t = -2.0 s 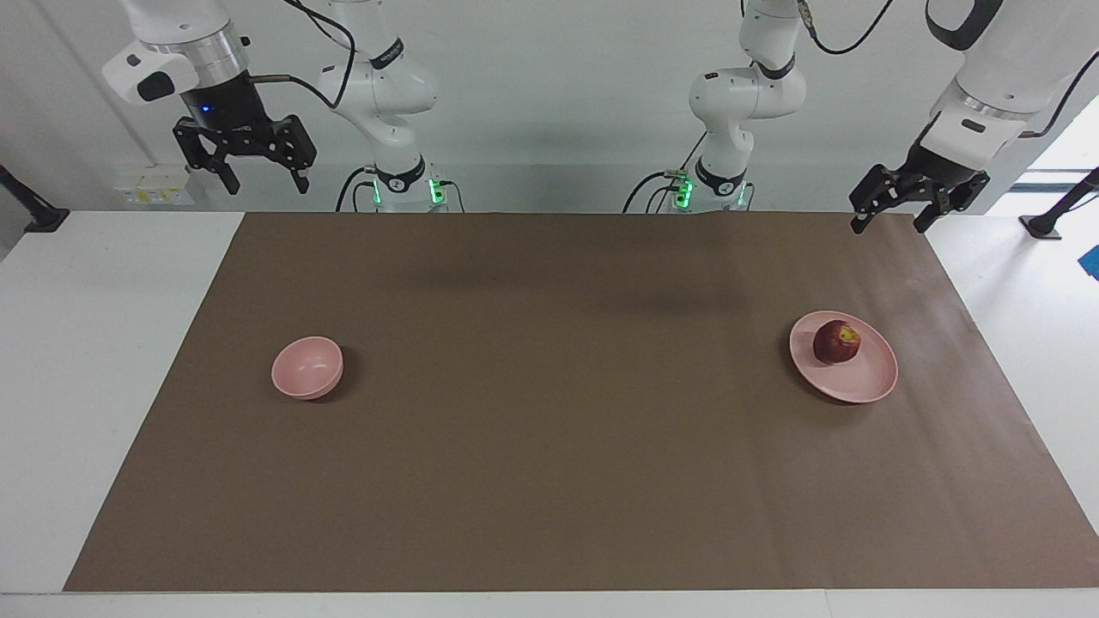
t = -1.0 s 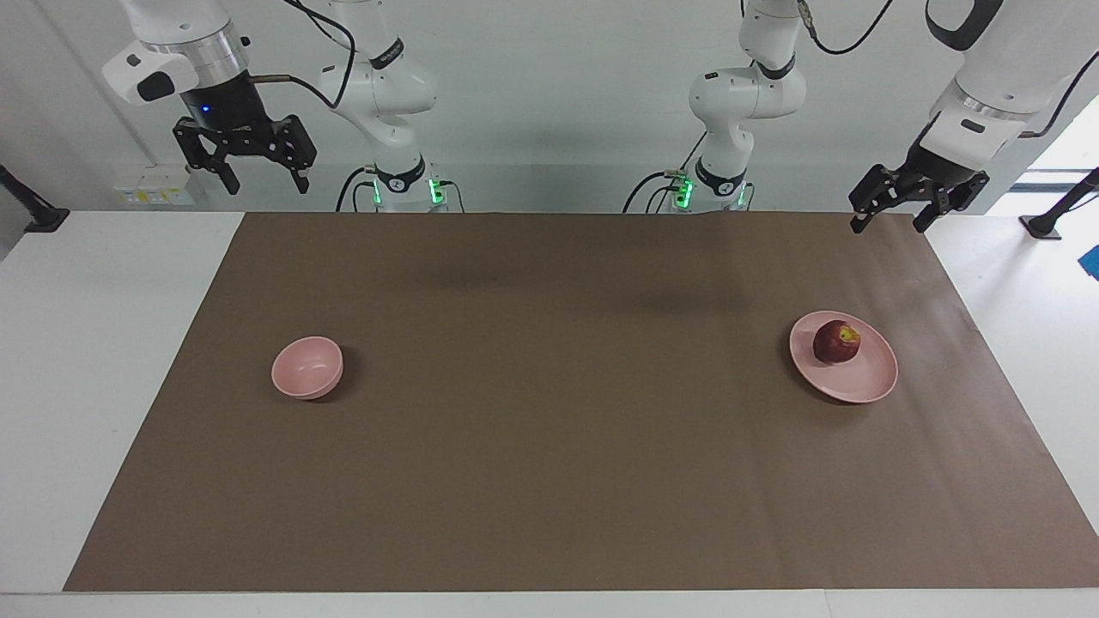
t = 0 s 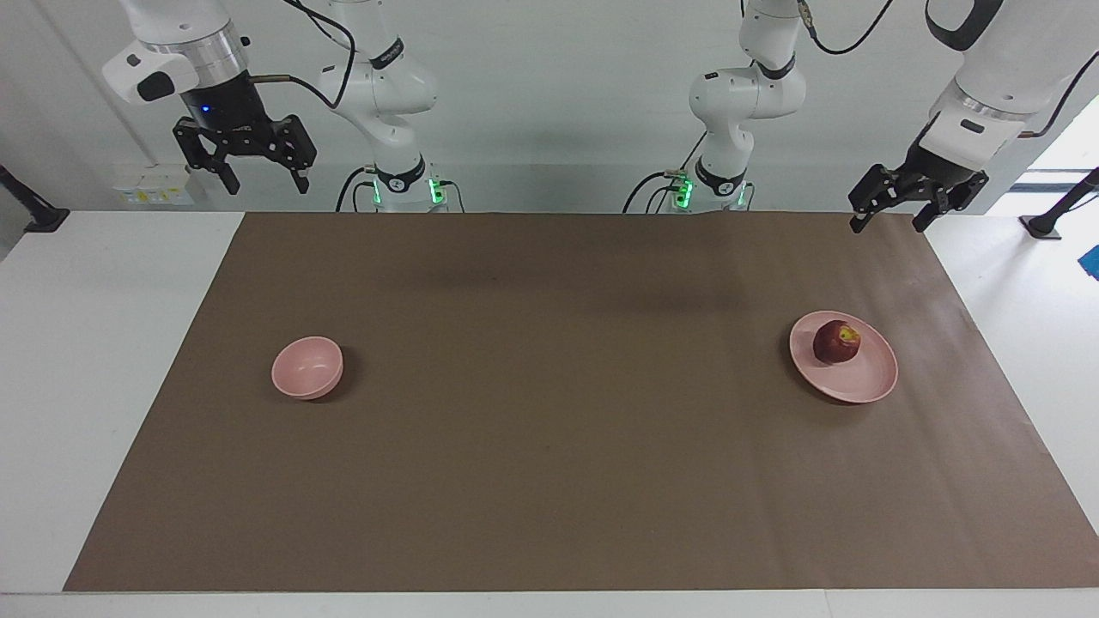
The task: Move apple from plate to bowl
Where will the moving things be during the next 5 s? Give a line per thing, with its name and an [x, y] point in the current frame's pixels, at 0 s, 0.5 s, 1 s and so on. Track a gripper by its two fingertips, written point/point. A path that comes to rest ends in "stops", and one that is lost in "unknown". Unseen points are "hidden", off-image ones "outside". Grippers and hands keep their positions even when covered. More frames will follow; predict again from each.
robot's left gripper: [858, 228]/[916, 226] [858, 227]/[916, 226] [858, 227]/[916, 226] [862, 228]/[920, 226] [850, 264]/[905, 262] [835, 288]/[886, 285] [826, 322]/[871, 316] [821, 340]/[863, 332] [812, 346]/[852, 338] [817, 354]/[852, 345] [816, 349]/[845, 340]

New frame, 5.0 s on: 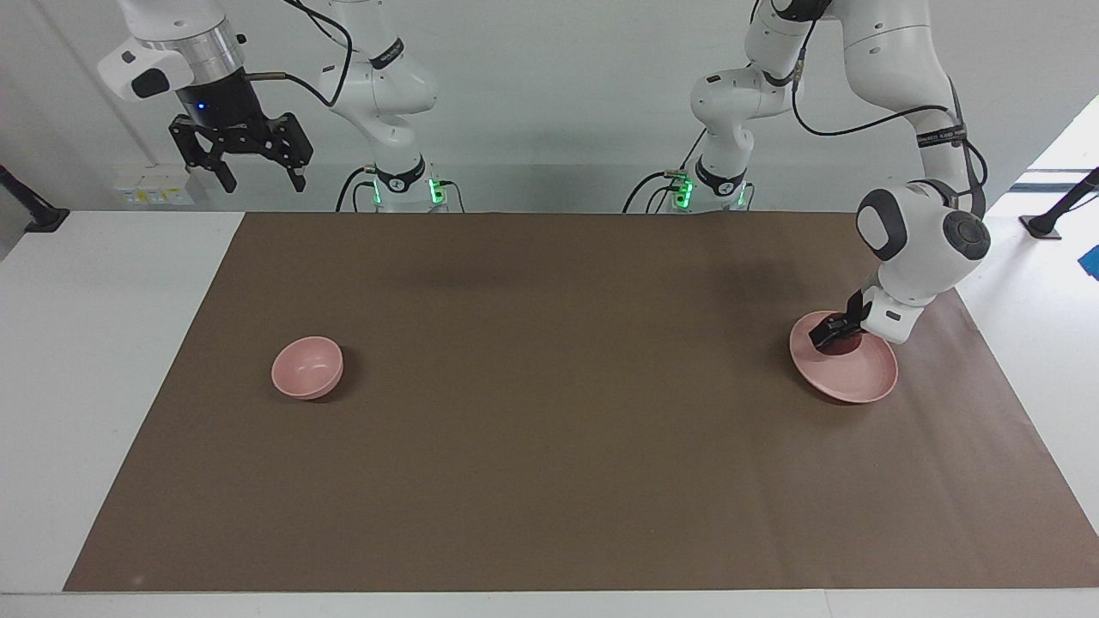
dark red apple: [838, 335] [810, 322] [743, 308] [675, 291] [606, 267] [538, 244] [496, 224] [479, 218] [466, 220] [461, 218] [457, 216]
robot's left gripper: [816, 348]/[845, 340] [807, 339]/[831, 328] [748, 329]/[763, 311] [660, 310]/[667, 284] [590, 276]/[597, 247] [526, 263]/[529, 232] [479, 242]/[481, 211] [466, 242]/[468, 211] [451, 243]/[451, 212] stops
robot's right gripper: [234, 188]/[299, 188] [272, 202]/[328, 192] [329, 236]/[374, 210] [376, 254]/[407, 219] [412, 261]/[430, 226] [448, 252]/[461, 223] [454, 251]/[463, 224] [459, 239]/[468, 212] stops

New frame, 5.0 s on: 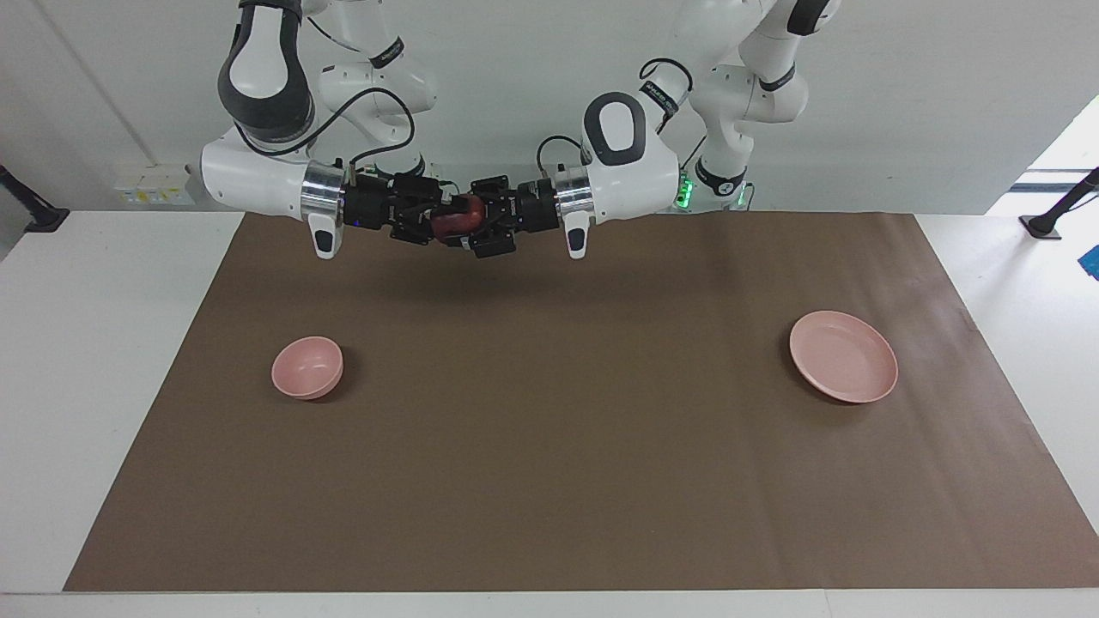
dark red apple: [457, 216] [457, 216] [457, 221] [427, 243] [358, 283] [316, 333] [292, 350] [294, 359] [303, 364] stops
robot's left gripper: [444, 240]/[444, 209] [444, 240]/[444, 208] [452, 249]/[450, 210] [492, 286]/[487, 248] [523, 310]/[517, 274] [568, 339]/[568, 308] [614, 357]/[622, 330] [668, 363]/[691, 339] [748, 344]/[784, 328] [826, 323]/[877, 324] [850, 282]/[910, 286]
robot's right gripper: [461, 235]/[469, 208] [463, 234]/[469, 210] [462, 234]/[469, 210] [434, 251]/[444, 230] [347, 291]/[372, 277] [298, 339]/[341, 330] [264, 358]/[313, 350] [270, 365]/[317, 356] [280, 369]/[326, 359] [283, 372]/[327, 362] [287, 379]/[331, 368]

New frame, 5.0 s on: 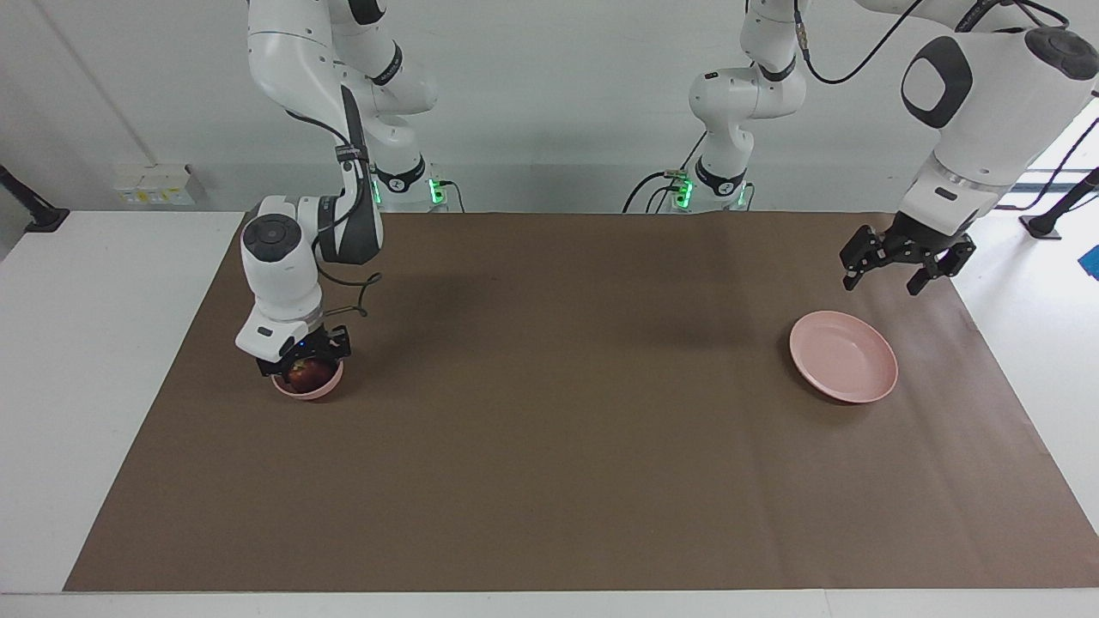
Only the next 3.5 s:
robot's left gripper: [850, 287]/[909, 291] [846, 245]/[904, 246] [849, 244]/[906, 245] [850, 244]/[907, 245] [850, 244]/[907, 245] [845, 244]/[902, 246] [851, 232]/[909, 234] [854, 214]/[913, 215]
robot's right gripper: [287, 379]/[331, 368] [287, 379]/[331, 368] [282, 378]/[332, 366] [271, 376]/[325, 366] [244, 328]/[306, 322] [232, 246]/[296, 245] [222, 193]/[288, 192] [237, 186]/[301, 184]

